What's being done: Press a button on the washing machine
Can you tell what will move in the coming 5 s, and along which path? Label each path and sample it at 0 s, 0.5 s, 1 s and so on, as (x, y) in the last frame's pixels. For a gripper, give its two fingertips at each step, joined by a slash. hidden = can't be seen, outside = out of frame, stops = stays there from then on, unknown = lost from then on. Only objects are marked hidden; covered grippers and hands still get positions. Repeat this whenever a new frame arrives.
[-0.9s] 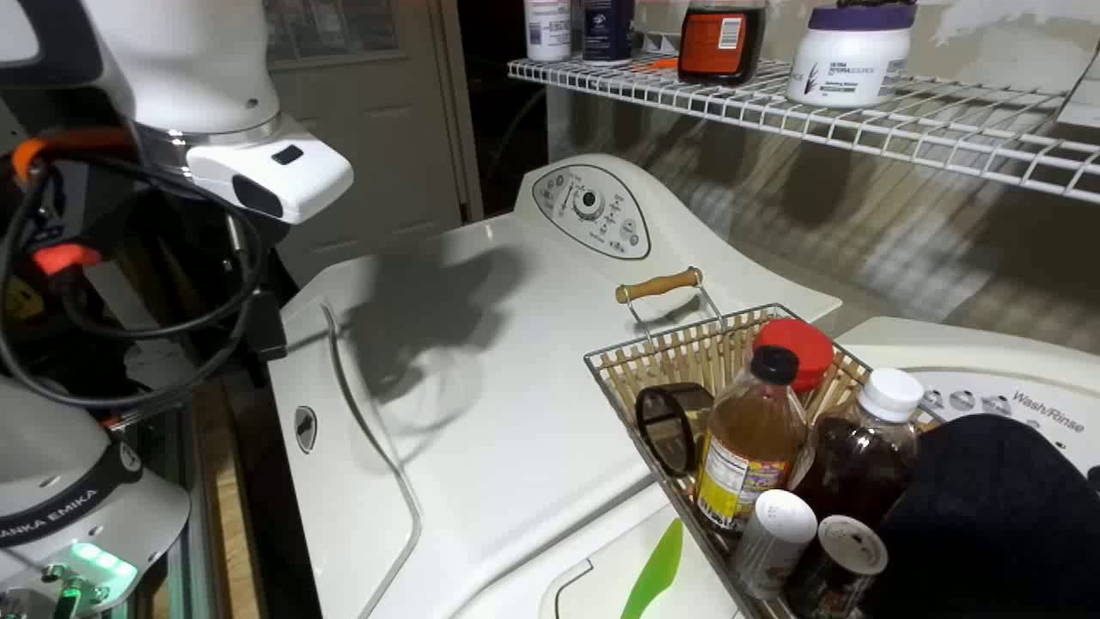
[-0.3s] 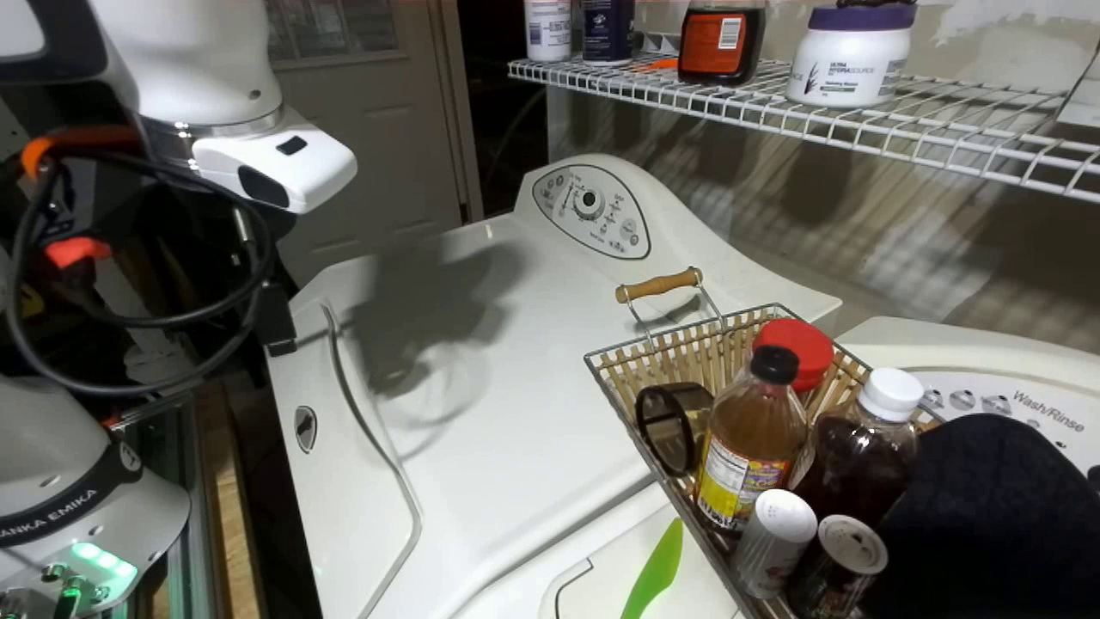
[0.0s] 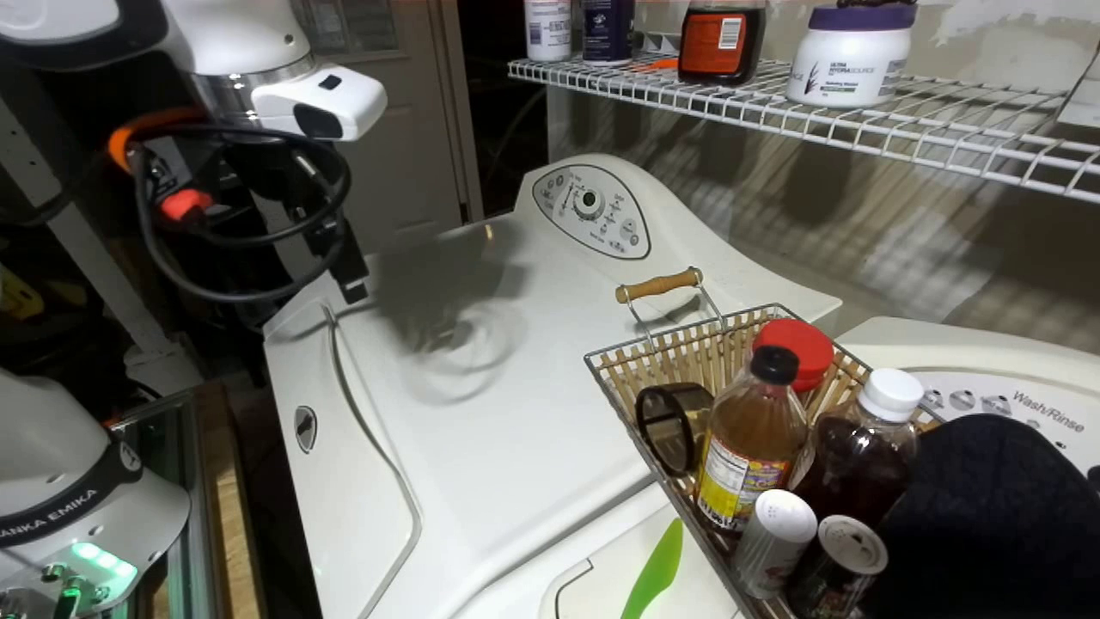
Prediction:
gripper: (358, 298)/(328, 256) (453, 251)/(428, 235) (516, 221)/(512, 219) (568, 218)/(568, 218) (586, 220)/(585, 220) (586, 221)/(585, 221) (595, 233)/(595, 233) (616, 244)/(616, 244) (631, 245)/(631, 245) stops

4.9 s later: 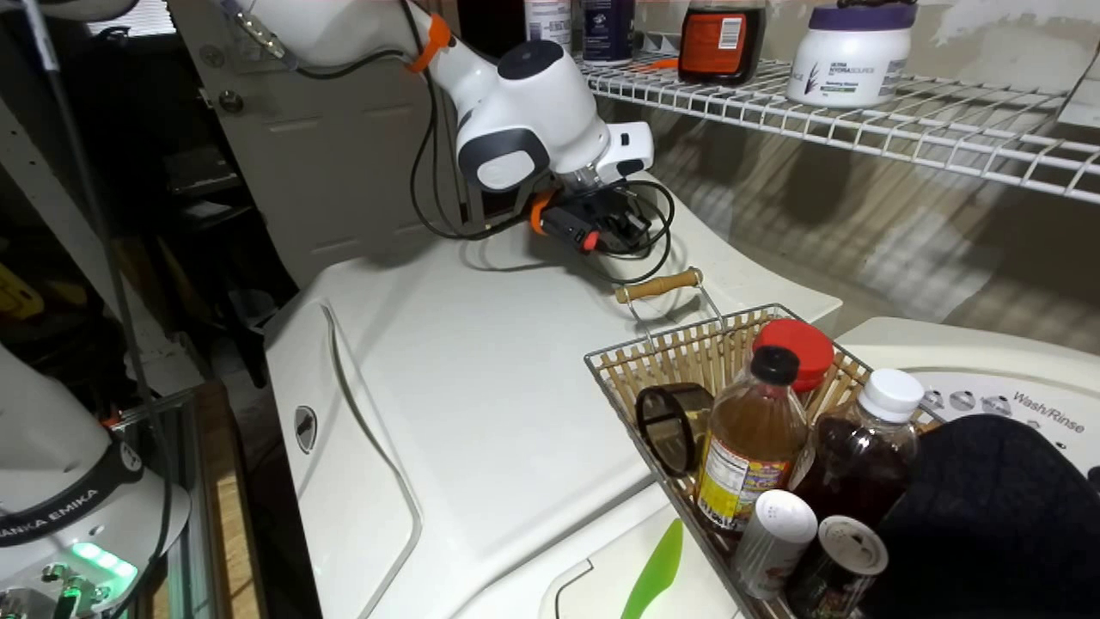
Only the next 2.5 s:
gripper: (636, 246)/(636, 246) (638, 243)/(638, 243) (637, 243)/(636, 243) (633, 243)/(633, 243) (596, 277)/(596, 277) (538, 265)/(525, 256)

